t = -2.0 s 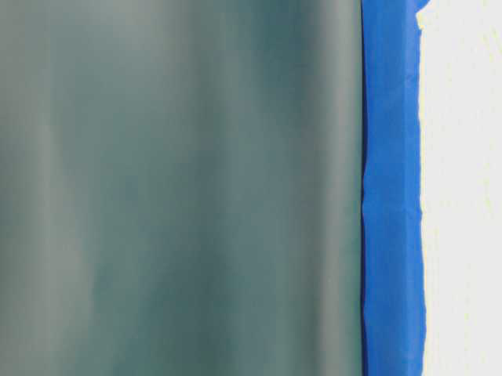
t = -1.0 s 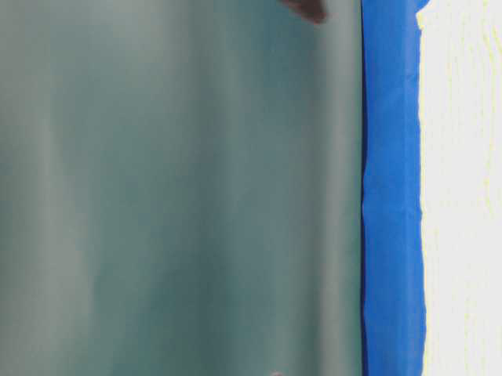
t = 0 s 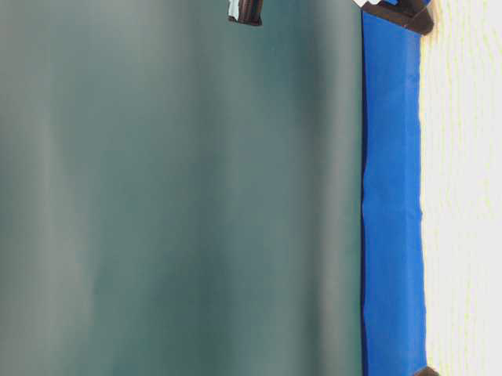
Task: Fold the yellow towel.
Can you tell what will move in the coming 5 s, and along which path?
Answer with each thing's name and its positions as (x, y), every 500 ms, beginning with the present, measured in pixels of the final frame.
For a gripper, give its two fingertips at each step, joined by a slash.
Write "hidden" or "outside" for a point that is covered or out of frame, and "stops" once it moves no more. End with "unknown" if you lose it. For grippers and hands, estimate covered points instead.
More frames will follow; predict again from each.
yellow checked towel: (463, 188) (461, 188) (450, 190) (442, 190) (449, 185) (464, 188) (489, 188) (494, 188) stops
left gripper: (438, 374)/(433, 369) (437, 372)/(432, 367) (386, 366)/(381, 361) (385, 369)/(380, 363) outside outside outside outside outside outside outside
right gripper: (428, 34)/(432, 28) (423, 32)/(428, 27) (381, 40)/(386, 34) (381, 27)/(387, 21) (384, 2)/(388, 0) outside outside outside outside outside outside

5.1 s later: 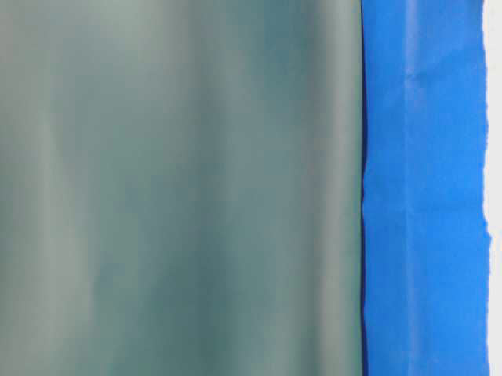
yellow checked towel: (495, 188) (494, 186) (453, 185) (416, 187) (403, 202) (408, 184) (390, 77) (397, 50) (417, 98) (438, 159) (446, 180)
left gripper: outside outside outside outside outside (353, 233)/(343, 224) outside outside outside (500, 168)/(499, 158) (500, 190)/(490, 177)
right gripper: outside outside outside outside (295, 55)/(300, 49) (277, 91)/(283, 86) (265, 103)/(270, 97) (275, 102)/(280, 96) (295, 142)/(300, 136) (317, 194)/(322, 188) (327, 212)/(334, 207)

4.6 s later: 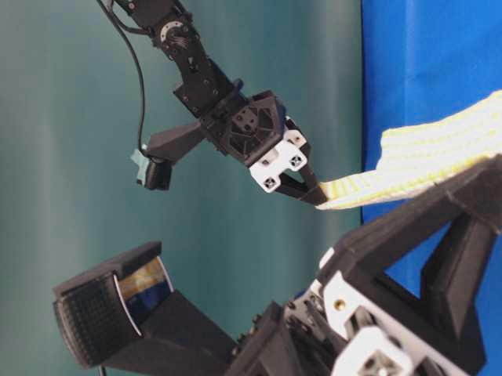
yellow checked towel: (443, 172) (447, 182) (451, 192) (451, 192) (451, 192) (451, 192) (451, 192) (451, 192) (449, 192) (447, 193) (441, 193)
left gripper: (500, 168)/(499, 158) (500, 196)/(488, 183) (500, 223)/(477, 208) (426, 250)/(408, 237) (352, 276)/(339, 267) (321, 285)/(313, 278) (355, 270)/(349, 263) (389, 254)/(385, 249) (397, 248)/(393, 243) (388, 248)/(385, 244) (371, 246)/(367, 242)
right gripper: (322, 205)/(327, 200) (328, 214)/(335, 209) (335, 223)/(344, 218) (311, 173)/(320, 168) (288, 123)/(296, 117) (292, 103)/(300, 96) (337, 123)/(343, 118) (381, 144)/(387, 139) (393, 151)/(398, 147) (385, 151)/(390, 146) (369, 152)/(374, 148)

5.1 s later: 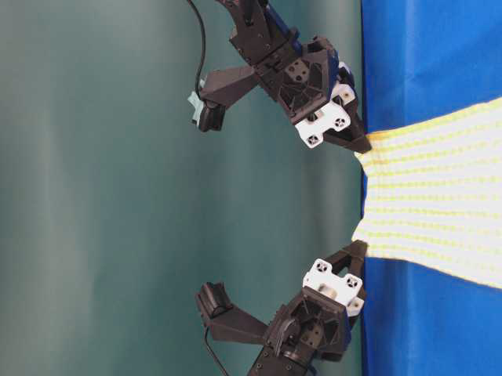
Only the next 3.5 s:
yellow checked towel: (439, 193) (448, 189) (457, 184) (468, 184) (481, 190) stops
left gripper: (367, 246)/(363, 241) (404, 264)/(398, 258) (441, 281)/(433, 274) (463, 291)/(453, 284) outside outside outside (332, 368)/(325, 364)
right gripper: (366, 153)/(371, 148) (391, 135)/(397, 129) (416, 116)/(424, 110) (449, 104)/(457, 97) (494, 100)/(500, 93) (407, 91)/(416, 74) (319, 82)/(330, 55) (267, 76)/(279, 44)

